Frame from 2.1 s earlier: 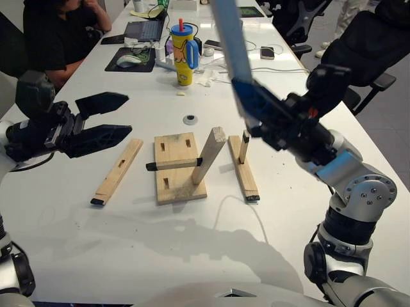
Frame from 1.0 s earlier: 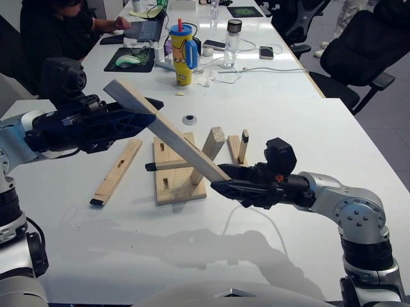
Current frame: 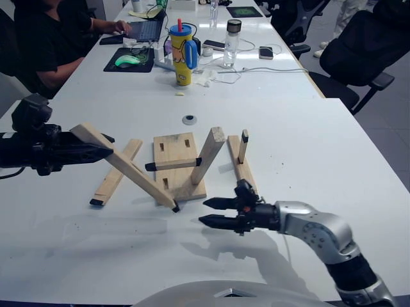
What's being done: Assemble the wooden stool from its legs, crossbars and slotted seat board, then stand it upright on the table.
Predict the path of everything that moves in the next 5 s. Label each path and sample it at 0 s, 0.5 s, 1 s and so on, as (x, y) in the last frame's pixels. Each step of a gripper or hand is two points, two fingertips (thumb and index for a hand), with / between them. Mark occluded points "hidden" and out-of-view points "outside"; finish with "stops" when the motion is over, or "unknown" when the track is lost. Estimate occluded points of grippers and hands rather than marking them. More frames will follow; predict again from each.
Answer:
slotted wooden seat board: (179, 168) (179, 163) (179, 158) (181, 153) (179, 148) (178, 143) stops
wooden leg with crossbar: (197, 159) (200, 150) (203, 142) (206, 135) (204, 129) (204, 121) (205, 120) (205, 119) (204, 119) stops
slotted wooden leg: (126, 166) (131, 159) (135, 151) (141, 147) (143, 139) (142, 136) (142, 135) (143, 132) (143, 132) (144, 134) (146, 135)
left gripper: (113, 151)/(115, 140) (121, 146)/(119, 136) (128, 141)/(124, 131) (135, 139)/(129, 129) (139, 134)/(135, 121) (136, 134)/(132, 121) (136, 135)/(131, 121) (138, 131)/(133, 118) (138, 132)/(133, 118) (139, 134)/(134, 120) (142, 134)/(136, 121)
right gripper: (199, 219)/(202, 203) (193, 204)/(200, 190) (187, 189)/(197, 178) (185, 177)/(198, 168) (181, 175)/(193, 165) (182, 169)/(196, 160) (180, 159)/(194, 151) (182, 156)/(192, 154) (185, 158)/(193, 155) (186, 161)/(193, 157) (186, 163)/(190, 160)

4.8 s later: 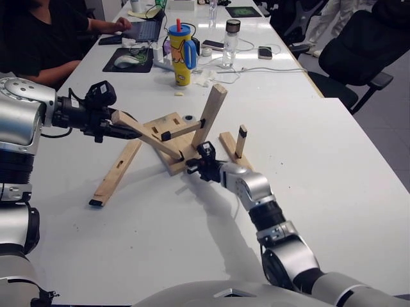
slotted wooden seat board: (176, 143) (177, 143) (177, 143) (178, 142) (178, 140) (178, 140) (178, 140) (181, 140) (184, 142) stops
wooden leg with crossbar: (201, 120) (202, 120) (202, 120) (203, 119) (205, 116) (205, 116) (206, 117) (209, 117) (213, 119) stops
slotted wooden leg: (147, 135) (144, 134) (142, 134) (141, 133) (145, 128) (148, 127) (152, 128) (160, 128) (166, 129) (171, 131) (175, 132)
slotted wooden leg: (117, 171) (117, 171) (117, 171) (117, 171) (117, 171) (117, 171) (118, 171) (122, 170) (126, 170) stops
left gripper: (142, 135)/(137, 122) (141, 132)/(135, 119) (140, 129)/(134, 117) (140, 126)/(134, 114) (144, 120)/(137, 109) (147, 120)/(140, 109) (153, 121)/(146, 110) (163, 122)/(156, 110) (172, 125)/(164, 114) (179, 130)/(170, 119) (183, 134)/(174, 122)
right gripper: (185, 162)/(190, 160) (187, 163)/(191, 160) (190, 163)/(193, 160) (193, 162)/(196, 160) (193, 159)/(196, 157) (191, 158)/(194, 157) (189, 156)/(193, 154) (190, 154)/(193, 152) (189, 158)/(192, 156) (189, 161)/(192, 159) (190, 162)/(192, 159)
human hand on the left: outside outside outside outside outside (69, 74)/(71, 77) (71, 74)/(72, 77) (77, 74)/(77, 77) (87, 73)/(87, 77) outside outside

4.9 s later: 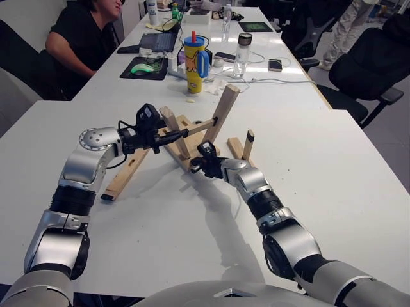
slotted wooden seat board: (186, 143) (184, 142) (183, 142) (181, 141) (182, 152) (204, 170) (199, 172) (195, 173) (191, 175) (190, 175) (195, 169)
wooden leg with crossbar: (215, 119) (212, 118) (210, 118) (208, 116) (209, 132) (232, 158) (230, 158) (228, 157) stops
slotted wooden leg: (175, 132) (174, 131) (172, 130) (169, 130) (158, 137) (174, 160) (172, 163) (170, 166) (168, 169) (166, 167) (169, 163)
slotted wooden leg: (127, 171) (126, 171) (124, 171) (122, 172) (120, 171) (120, 171) (119, 171) stops
left gripper: (183, 134)/(174, 122) (183, 134)/(174, 122) (183, 133)/(173, 122) (183, 131)/(171, 122) (170, 144)/(167, 130) (184, 169)/(184, 153) (191, 156)/(190, 144) (198, 142)/(195, 135) (204, 129)/(201, 125) (204, 146)/(201, 141) (197, 63)/(193, 60)
right gripper: (190, 161)/(193, 159) (187, 164)/(190, 162) (183, 102)/(186, 101) (189, 127)/(192, 125) (200, 162)/(202, 161) (201, 191)/(204, 189) (199, 188)/(202, 186) (196, 185)/(200, 183) (194, 182)/(197, 180) (193, 180)/(197, 178) (195, 174)/(199, 173)
human hand on the left: outside (91, 74)/(90, 78) (86, 77)/(85, 81) (86, 74)/(85, 77) (86, 65)/(85, 68) (85, 66)/(83, 70) (84, 66)/(83, 70) (84, 66)/(82, 70) (83, 67)/(81, 70) (82, 72)/(80, 75) (74, 70)/(73, 74)

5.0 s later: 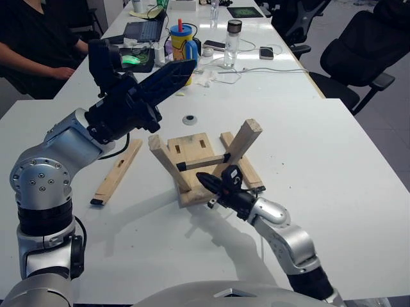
slotted wooden seat board: (195, 169) (195, 169) (192, 164) (188, 159) (185, 157) (179, 166) (173, 174) (170, 178) (174, 176) (185, 172) (195, 171)
wooden leg with crossbar: (225, 155) (225, 155) (219, 149) (213, 143) (203, 142) (179, 158) (154, 175) (149, 179) (147, 173) (152, 151) (199, 113)
slotted wooden leg: (169, 163) (169, 163) (165, 156) (160, 150) (153, 144) (135, 143) (117, 142) (114, 143) (126, 136) (149, 122) (156, 122)
left gripper: (197, 63)/(193, 60) (111, 31)/(106, 28) (121, 64)/(117, 61) (131, 96)/(127, 94) (139, 131)/(136, 129) (141, 174)/(139, 171) (143, 216)/(141, 214) (163, 239)/(160, 236) (169, 227)/(167, 224) (165, 192)/(163, 189) (167, 159)/(165, 157)
right gripper: (195, 174)/(199, 173) (195, 205)/(198, 201) (205, 175)/(207, 173) (214, 146)/(217, 144) (217, 127)/(219, 125) (192, 148)/(194, 145) (167, 168)/(169, 166) (193, 158)/(196, 156) (204, 167)/(206, 165) (206, 181)/(206, 178) (186, 185)/(187, 183)

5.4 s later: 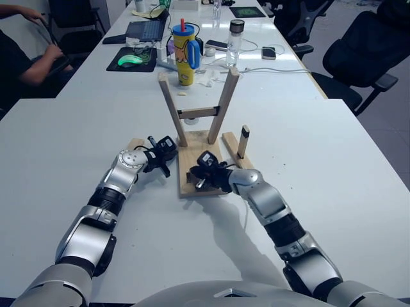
wooden leg with crossbar: (243, 157) (243, 157) (243, 157) (244, 156) (262, 114) (246, 77) (229, 98) (220, 123) (214, 129) (202, 136) (190, 143)
left gripper: (178, 152)/(176, 150) (164, 134)/(155, 131) (171, 131)/(157, 126) (177, 130)/(161, 123) (180, 119)/(163, 111) (184, 87)/(171, 83) (194, 74)/(181, 72) (196, 89)/(188, 85) (193, 111)/(192, 106) (187, 125)/(186, 116) (181, 138)/(180, 126)
right gripper: (189, 170)/(192, 168) (243, 163)/(252, 160) (241, 165)/(256, 159) (240, 170)/(254, 164) (255, 136)/(270, 133) (241, 120)/(255, 114) (228, 141)/(240, 131) (226, 161)/(232, 148) (226, 165)/(225, 153) (221, 176)/(221, 162) (215, 188)/(217, 170)
human hand on the left: (56, 46)/(62, 53) (69, 44)/(73, 49) (103, 40)/(109, 45) (123, 50)/(130, 55) stops
human hand on the right: (38, 24)/(47, 22) (65, 55)/(72, 56) outside outside outside outside outside outside outside outside outside

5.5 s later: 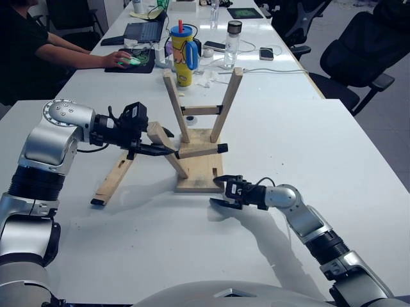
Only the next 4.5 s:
slotted wooden leg: (117, 171) (117, 171) (119, 171) (120, 168) (110, 32) (269, 86) (251, 183) (255, 180) (260, 177) (260, 173)
left gripper: (176, 152)/(174, 136) (131, 173)/(119, 155) (125, 182)/(108, 175) (125, 174)/(111, 169) (119, 47)/(111, 45) (241, 141)/(228, 129) (234, 209)/(227, 193) (230, 200)/(223, 186) (225, 191)/(219, 179) (222, 195)/(215, 183)
right gripper: (209, 199)/(213, 179) (207, 199)/(211, 179) (204, 198)/(210, 178) (202, 195)/(210, 178) (229, 182)/(238, 169) (256, 171)/(252, 155) (287, 148)/(265, 137) (283, 152)/(268, 142) (278, 156)/(272, 148) (277, 155)/(275, 148)

